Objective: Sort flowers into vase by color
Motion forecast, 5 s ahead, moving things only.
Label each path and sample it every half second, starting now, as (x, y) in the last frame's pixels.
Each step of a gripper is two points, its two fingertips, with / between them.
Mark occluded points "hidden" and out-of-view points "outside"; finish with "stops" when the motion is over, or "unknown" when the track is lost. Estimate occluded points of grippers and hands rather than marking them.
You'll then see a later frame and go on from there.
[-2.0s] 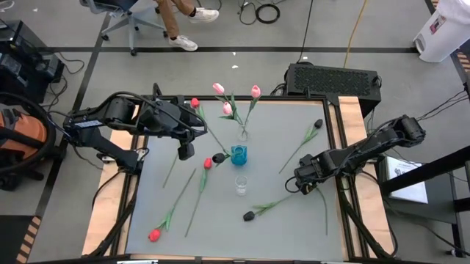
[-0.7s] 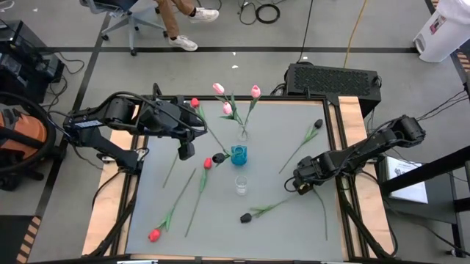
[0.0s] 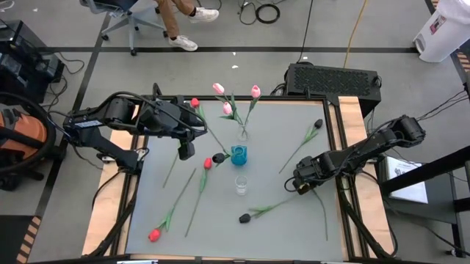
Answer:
black tulip with curved stem: (316, 197) (316, 197) (316, 197) (314, 192) (309, 180) (295, 158) (277, 143) (262, 138) (247, 142) (240, 137) (237, 132)
robot's right gripper: (311, 185)/(312, 184) (311, 185)/(311, 185) (310, 185)/(310, 185) (310, 179)/(310, 179) (304, 168)/(304, 168) (294, 146)/(294, 146) (271, 138)/(271, 138) (262, 131)/(262, 131) (248, 136)/(248, 136) (236, 130)/(236, 130) (236, 123)/(236, 123)

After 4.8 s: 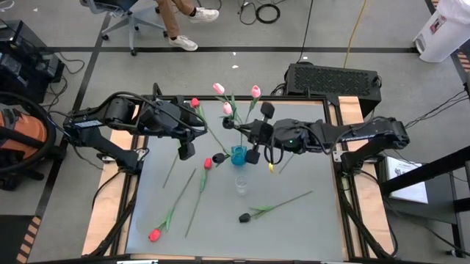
black tulip with curved stem: (237, 133) (237, 129) (237, 129) (237, 131) (230, 140) (218, 149) stops
robot's right gripper: (235, 126)/(235, 126) (236, 122)/(236, 122) (236, 123)/(236, 123) (235, 125)/(235, 125) (234, 130)/(237, 123) (241, 139)/(245, 128) (252, 137)/(258, 129) (276, 136)/(284, 130) (302, 135)/(312, 134) (305, 133)/(315, 134) (308, 139)/(318, 142)

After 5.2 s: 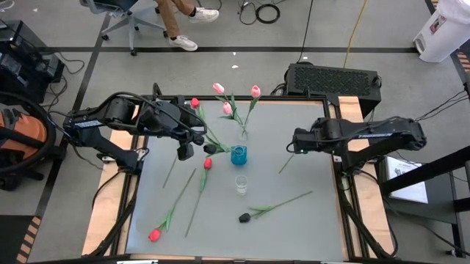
robot's right gripper: (310, 142)/(320, 144) (307, 141)/(316, 145) (309, 133)/(318, 137) (313, 125)/(322, 128) (309, 128)/(317, 132) (310, 135)/(319, 138) (305, 137)/(313, 141) stops

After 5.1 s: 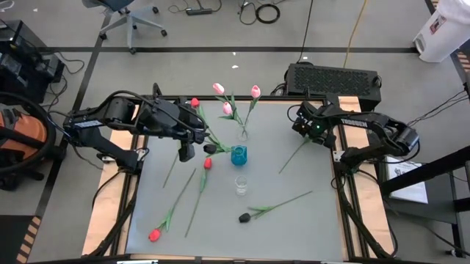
black tulip with straight stem: (302, 145) (302, 145) (302, 145) (303, 146) (304, 146) (302, 140) (299, 125) (295, 105) (293, 103) (283, 104) (263, 108)
robot's right gripper: (305, 138)/(312, 142) (304, 138)/(312, 142) (304, 138)/(310, 141) (307, 140)/(307, 140) (307, 140)/(307, 140) (305, 135)/(305, 136) (298, 116)/(298, 116) (296, 96)/(296, 96) (292, 99)/(292, 98) (284, 98)/(284, 98) (257, 107)/(258, 107)

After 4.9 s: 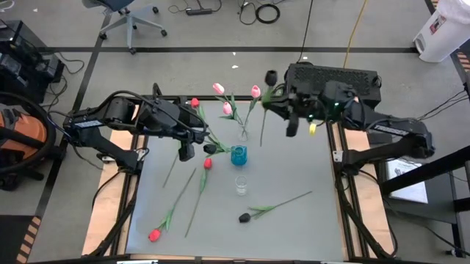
black tulip with straight stem: (266, 106) (250, 112) (237, 118) (235, 122) (235, 122) (235, 119) (233, 120) (232, 123) (232, 123) (232, 125) (232, 129)
robot's right gripper: (263, 104)/(263, 104) (242, 115)/(242, 114) (234, 117)/(234, 116) (232, 120)/(232, 119) (232, 119)/(232, 119) (233, 116)/(233, 115) (230, 119)/(230, 119) (229, 120)/(229, 120) (229, 120)/(229, 120) (229, 122)/(230, 119) (229, 129)/(232, 120)

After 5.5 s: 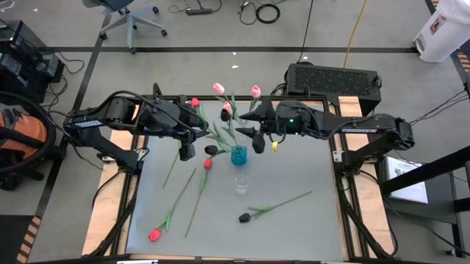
robot's right gripper: (236, 129)/(239, 118) (253, 143)/(253, 131) (266, 177)/(264, 164) (268, 200)/(264, 188) (271, 209)/(268, 198) (270, 219)/(266, 209) (269, 221)/(265, 210) (269, 219)/(266, 209) (268, 217)/(265, 207) (267, 213)/(266, 211) (267, 212)/(267, 212)

